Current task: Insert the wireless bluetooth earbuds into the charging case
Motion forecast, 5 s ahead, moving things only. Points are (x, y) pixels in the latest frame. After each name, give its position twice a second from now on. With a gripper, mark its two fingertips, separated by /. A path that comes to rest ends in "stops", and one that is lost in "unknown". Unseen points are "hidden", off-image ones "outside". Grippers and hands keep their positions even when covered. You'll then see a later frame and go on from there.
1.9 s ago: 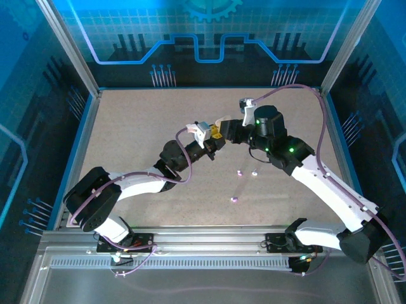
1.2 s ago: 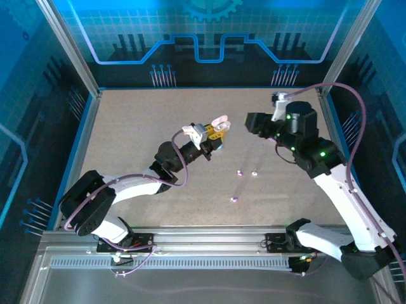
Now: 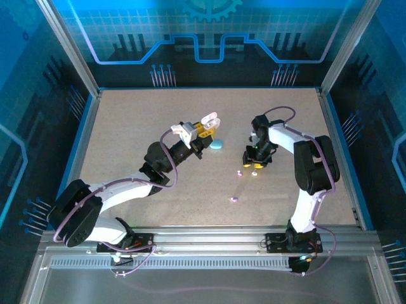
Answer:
white charging case: (211, 122) (211, 122) (211, 122) (211, 122) (211, 122) (211, 122) (211, 122) (211, 122) (211, 122) (216, 124) (219, 126)
white earbud: (209, 125) (209, 125) (208, 125) (208, 125) (208, 125) (208, 125) (208, 125) (208, 125) (208, 125) (213, 127) (216, 129)
robot's left gripper: (210, 124)/(213, 128) (209, 124)/(213, 127) (209, 124)/(212, 127) (209, 124)/(212, 127) (209, 124)/(212, 128) (209, 124)/(212, 127) (208, 124)/(212, 127) (209, 124)/(212, 127) (209, 124)/(212, 128) (214, 126)/(217, 129) (219, 129)/(222, 132)
robot's right gripper: (246, 166)/(254, 167) (247, 169)/(255, 170) (249, 173)/(258, 174) (249, 173)/(257, 174) (247, 171)/(256, 171) (248, 174)/(256, 173) (249, 174)/(255, 173) (249, 174)/(256, 173) (249, 169)/(255, 169) (242, 135)/(248, 135) (234, 124)/(240, 122)

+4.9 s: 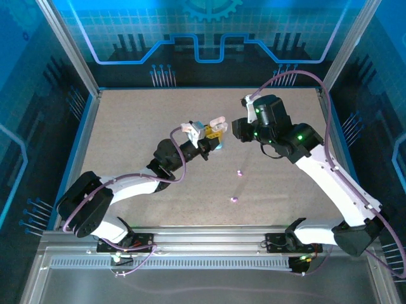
white charging case: (219, 126) (221, 128) (221, 129) (221, 129) (222, 129) (223, 129) (224, 130) (225, 133) (227, 136) (228, 138) (224, 139)
white earbud: hidden hidden hidden hidden hidden hidden (229, 130) (230, 133) (232, 138) (232, 139) hidden
white earbud: (216, 129) (218, 130) (218, 132) (218, 131) (219, 131) (220, 132) (220, 132) (222, 135) (223, 139) (224, 140) hidden
robot's left gripper: (218, 128)/(221, 131) (221, 130)/(224, 133) (222, 131)/(225, 134) (222, 130)/(225, 134) (222, 130)/(225, 134) (222, 130)/(225, 134) (223, 131)/(225, 135) (224, 134)/(227, 139) stops
robot's right gripper: (235, 125)/(241, 124) (229, 121)/(235, 119) (226, 122)/(232, 120) (225, 125)/(231, 123) (225, 128)/(232, 126) (224, 129)/(233, 126) (227, 126)/(238, 123) (242, 116)/(251, 117) (228, 123)/(236, 125) (230, 127)/(238, 128) (236, 129)/(245, 130)

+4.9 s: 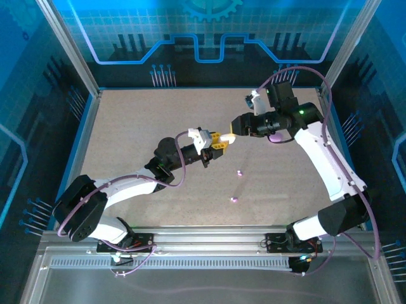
white charging case: (227, 139) (214, 138) (203, 143) (201, 146) (202, 148) (202, 151) stops
robot's left gripper: (225, 138)/(227, 142) (209, 130)/(212, 132) (199, 146)/(203, 146) (200, 148)/(204, 148) (202, 145)/(205, 145) (201, 151)/(205, 150) (192, 153)/(200, 151) (184, 132)/(194, 132) (182, 128)/(195, 131) (184, 127)/(198, 131) (185, 128)/(199, 132)
robot's right gripper: (231, 130)/(240, 131) (256, 129)/(265, 133) (256, 129)/(265, 134) (256, 130)/(264, 136) (254, 130)/(262, 135) (255, 132)/(262, 137) (256, 134)/(265, 139) (275, 129)/(285, 134) (270, 119)/(280, 124) (266, 128)/(274, 133) (266, 139)/(275, 144)

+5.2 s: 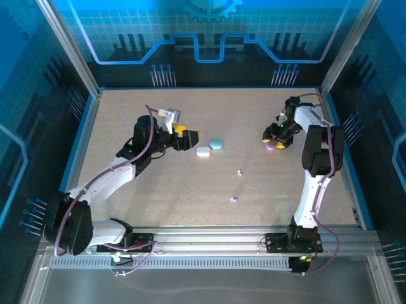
pink charging case: (271, 145) (270, 145) (270, 146) (251, 122) hidden hidden hidden (232, 131) (233, 130) (233, 130) (229, 131)
robot's left gripper: (186, 128)/(199, 133) (186, 129)/(199, 133) (186, 129)/(199, 134) (193, 123)/(203, 125) (218, 121)/(224, 126) (225, 126)/(231, 130) (230, 130)/(234, 132) (228, 126)/(231, 127) stops
robot's right gripper: (265, 141)/(275, 146) (263, 146)/(274, 145) (265, 146)/(273, 145) (246, 126)/(254, 122) (230, 135)/(236, 127) (227, 138)/(232, 129) (226, 137)/(231, 127) (229, 142)/(239, 128) (231, 136)/(240, 123) (230, 135)/(238, 124) (231, 134)/(237, 125)

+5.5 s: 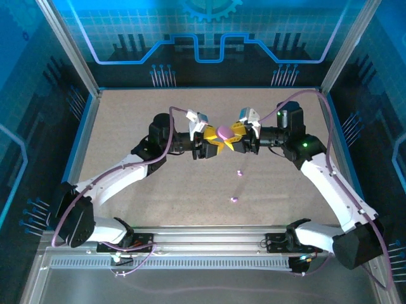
pink charging case: (225, 133) (224, 137) (223, 140) (223, 141) (223, 142) (224, 140) (224, 139) (224, 139) (223, 139) (223, 139) (222, 135)
robot's left gripper: (220, 135)/(224, 145) (220, 136)/(223, 147) (221, 137)/(223, 147) (221, 139)/(222, 147) (221, 141)/(222, 149) (222, 140)/(223, 147) (222, 138)/(224, 149) (224, 139)/(225, 151) (224, 142)/(225, 151) (225, 142)/(225, 150) (223, 138)/(225, 145)
robot's right gripper: (227, 140)/(229, 132) (227, 145)/(228, 137) (226, 147)/(227, 139) (226, 148)/(227, 139) (230, 141)/(232, 130) (228, 136)/(230, 130) (228, 134)/(229, 132) (227, 134)/(228, 132) (227, 135)/(228, 132) (226, 135)/(229, 129) (229, 130)/(233, 120)

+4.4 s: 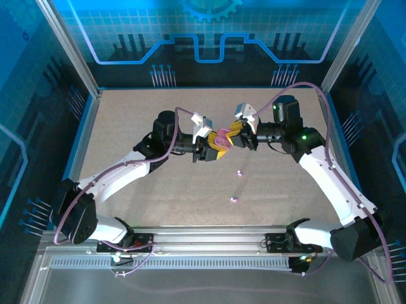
pink charging case: (223, 139) (222, 136) (217, 130) (212, 126) (209, 124) (208, 125) (209, 125) (208, 124) (207, 124) (203, 124) (199, 122)
pink earbud: (234, 199) (234, 199) (234, 199) (234, 199) (234, 199) (234, 199) (230, 198) (227, 198) (221, 197) stops
robot's left gripper: (225, 143)/(225, 150) (224, 138)/(226, 146) (216, 132)/(220, 138) (212, 128)/(217, 135) (209, 126)/(214, 133) (209, 126)/(214, 133) (209, 126)/(214, 133) (209, 126)/(213, 133) (209, 126)/(213, 133) (203, 125)/(209, 132) (199, 123)/(205, 129)
robot's right gripper: (226, 136)/(228, 131) (229, 129)/(233, 121) (256, 118)/(265, 115) (239, 168)/(245, 169) (237, 197)/(246, 199) (230, 199)/(238, 202) (227, 195)/(234, 197) (224, 195)/(231, 197) (219, 192)/(227, 194) (216, 192)/(224, 194) (216, 192)/(222, 193)

